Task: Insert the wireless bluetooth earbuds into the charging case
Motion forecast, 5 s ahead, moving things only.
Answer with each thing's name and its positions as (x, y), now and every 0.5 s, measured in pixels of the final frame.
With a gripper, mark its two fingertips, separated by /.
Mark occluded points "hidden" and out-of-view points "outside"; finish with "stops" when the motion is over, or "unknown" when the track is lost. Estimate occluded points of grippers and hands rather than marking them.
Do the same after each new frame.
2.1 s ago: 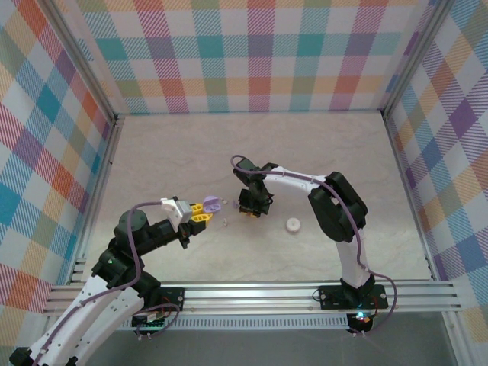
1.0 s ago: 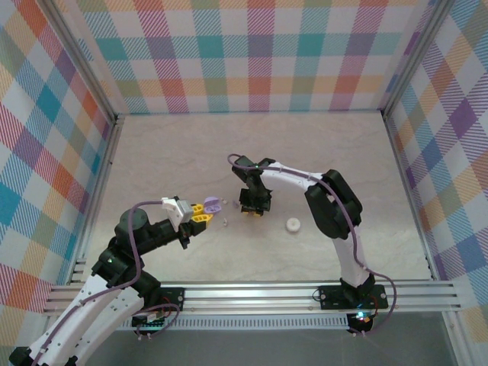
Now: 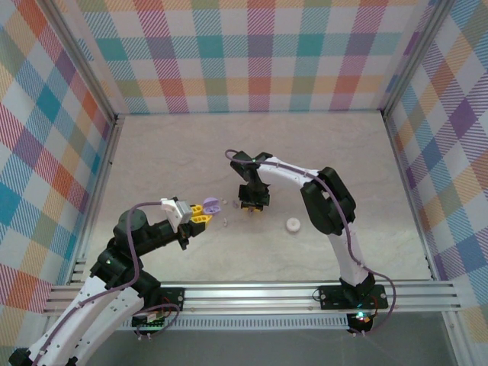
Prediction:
purple charging case: (211, 206) (211, 206) (215, 200) (224, 192) (227, 188) (227, 187) (231, 184) (233, 184) (234, 182) stops
purple earbud: (250, 211) (251, 213) (250, 190) hidden hidden (234, 179) hidden hidden (231, 185) stops
robot's left gripper: (209, 212)/(210, 215) (208, 211)/(210, 215) (210, 207)/(212, 210) (225, 196)/(226, 199) (224, 193)/(226, 196) (226, 194)/(227, 197) (231, 188)/(233, 192) (234, 190)/(235, 194) (235, 190)/(236, 193) (234, 186)/(235, 190) (233, 185)/(234, 188)
robot's right gripper: (247, 210)/(254, 210) (248, 213)/(253, 213) (246, 190)/(251, 190) (249, 154)/(253, 153) (234, 164)/(238, 162) (233, 171)/(235, 168) (225, 182)/(227, 177) (227, 185)/(229, 180) (229, 181)/(231, 175) stops

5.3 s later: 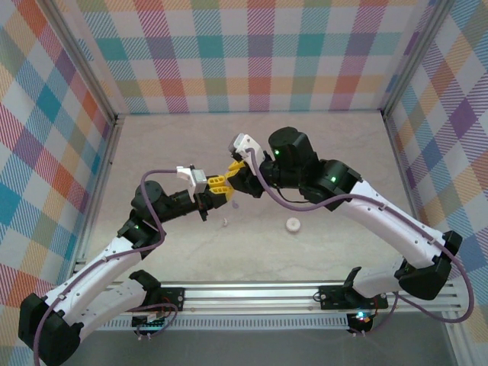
purple charging case: (233, 178) (233, 177) (232, 177) (231, 175) (231, 175) (229, 177) (227, 180) (220, 187) (216, 193) (218, 195) (223, 197)
purple earbud: (228, 182) (228, 181) (228, 181) hidden hidden (226, 181) (225, 184) (218, 191) (214, 196) (216, 198) (220, 199)
robot's left gripper: (232, 184)/(233, 187) (231, 183)/(233, 186) (231, 182)/(233, 185) (230, 180)/(232, 183) (231, 180)/(232, 184) (230, 183)/(232, 186) (228, 186)/(230, 189) (218, 192)/(220, 195) (214, 199)/(216, 202) (215, 201)/(217, 204) (221, 202)/(223, 205)
robot's right gripper: (226, 177)/(229, 171) (227, 174)/(231, 169) (225, 176)/(229, 171) (226, 181)/(231, 174) (220, 184)/(232, 171) (226, 173)/(235, 166) (228, 184)/(232, 179) (255, 159)/(262, 155) (237, 187)/(245, 184) (230, 196)/(239, 194) (225, 209)/(229, 207)

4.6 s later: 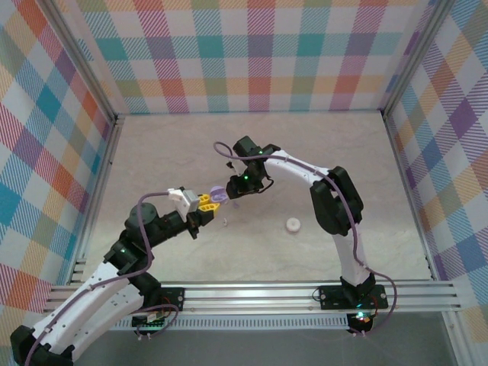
purple charging case: (219, 195) (224, 197) (222, 197) (221, 196) (218, 198) (216, 200) (216, 201) (216, 202) (218, 205) stops
purple earbud: (217, 198) (221, 200) (220, 199) (218, 199) (216, 201) (213, 204) (213, 205) (214, 206) (215, 208) stops
purple earbud: (236, 204) hidden hidden (248, 193) (248, 193) (248, 193) (249, 201) (250, 207) stops
robot's left gripper: (216, 201)/(218, 204) (221, 202)/(223, 205) (219, 201)/(221, 204) (218, 202)/(220, 205) (216, 203)/(219, 206) (213, 205)/(215, 209) (212, 206)/(214, 209) (215, 208)/(217, 211) (217, 210)/(219, 213) stops
robot's right gripper: (231, 197)/(240, 195) (225, 212)/(229, 211) (235, 205)/(238, 204) (238, 184)/(244, 183) (237, 185)/(245, 185) (235, 192)/(243, 191) (239, 208)/(247, 206) (245, 200)/(255, 200) (251, 209)/(259, 210) stops

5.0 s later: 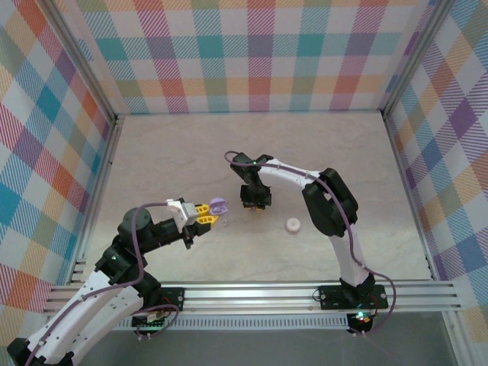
purple charging case: (218, 207) (218, 207) (223, 201) (228, 188) (229, 181) (229, 186) (229, 191) (232, 196) (231, 200) stops
purple earbud: (215, 210) (215, 210) (220, 204) (225, 191) (226, 184) (226, 189) (226, 193) (230, 199) (228, 202) stops
purple earbud: (253, 209) hidden hidden (250, 169) (247, 226) (266, 231) (284, 236) (287, 237) (287, 235) (287, 230) (285, 224)
robot's left gripper: (215, 212)/(217, 216) (215, 212)/(217, 216) (221, 206)/(222, 209) (226, 194)/(228, 198) (227, 187)/(228, 190) (227, 192)/(229, 194) (225, 197)/(227, 199) (230, 202)/(232, 204) (228, 205)/(229, 208) stops
robot's right gripper: (250, 207)/(256, 208) (251, 203)/(255, 203) (256, 169)/(260, 168) (250, 163)/(254, 161) (237, 173)/(240, 169) (253, 176)/(260, 175) (287, 221)/(293, 221) (288, 236)/(292, 238) (284, 231)/(290, 234) (284, 226)/(291, 229) (281, 220)/(285, 222)

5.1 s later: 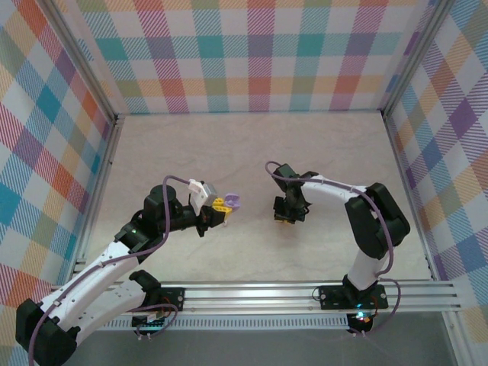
purple charging case: (232, 202) (233, 204) (240, 207) (249, 204) (250, 194) (249, 193) (248, 192) (247, 191) (247, 191) (248, 193) (250, 196)
purple earbud: (229, 204) (230, 205) (237, 208) (247, 205) (248, 195) (247, 194) (246, 194) (245, 193) (245, 193) (246, 195) (248, 197)
robot's left gripper: (228, 207)/(230, 210) (228, 207)/(230, 210) (234, 211)/(236, 214) (248, 205)/(249, 208) (247, 198)/(249, 201) (247, 197)/(249, 200) (246, 195)/(248, 198) (244, 195)/(245, 198) (243, 196)/(245, 199) (244, 196)/(246, 199) (248, 200)/(250, 203)
robot's right gripper: (280, 220)/(284, 221) (284, 210)/(287, 211) (278, 191)/(282, 190) (268, 187)/(273, 186) (265, 191)/(270, 190) (257, 187)/(263, 185) (252, 186)/(258, 184) (253, 186)/(259, 184) (254, 190)/(261, 188) (256, 195)/(262, 193) (258, 197)/(265, 195)

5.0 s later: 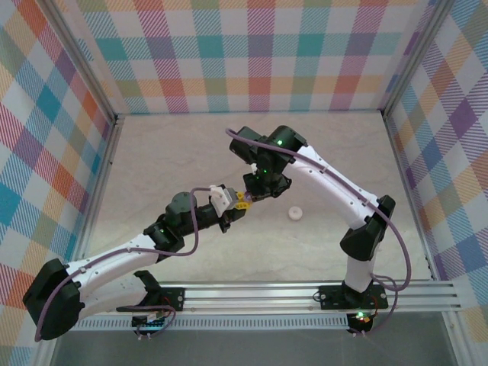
purple charging case: (250, 196) (251, 196) (247, 195) (234, 200) (227, 206) (227, 208) (224, 208) (224, 209) (231, 203) (239, 191) (246, 179)
purple earbud: (248, 197) (248, 197) (244, 197) (231, 202) (224, 209) (224, 210) (222, 211) (221, 211) (228, 206) (237, 194) (244, 182)
purple earbud: hidden hidden (265, 252) (272, 276) (272, 276) (272, 276) (272, 276) (273, 275) hidden hidden hidden
robot's left gripper: (248, 200)/(250, 203) (250, 200)/(252, 203) (246, 197)/(248, 200) (229, 206)/(231, 209) (224, 212)/(226, 215) (223, 213)/(225, 216) (221, 213)/(223, 216) (220, 214)/(222, 216) (225, 209)/(227, 212) (244, 187)/(246, 190) (250, 179)/(253, 182)
robot's right gripper: (258, 197)/(265, 195) (257, 197)/(264, 195) (253, 191)/(261, 189) (273, 209)/(280, 209) (275, 268)/(284, 267) (268, 273)/(275, 272) (268, 278)/(275, 277) (271, 277)/(275, 276) (271, 218)/(274, 218) (268, 177)/(270, 178) (260, 164)/(262, 165)

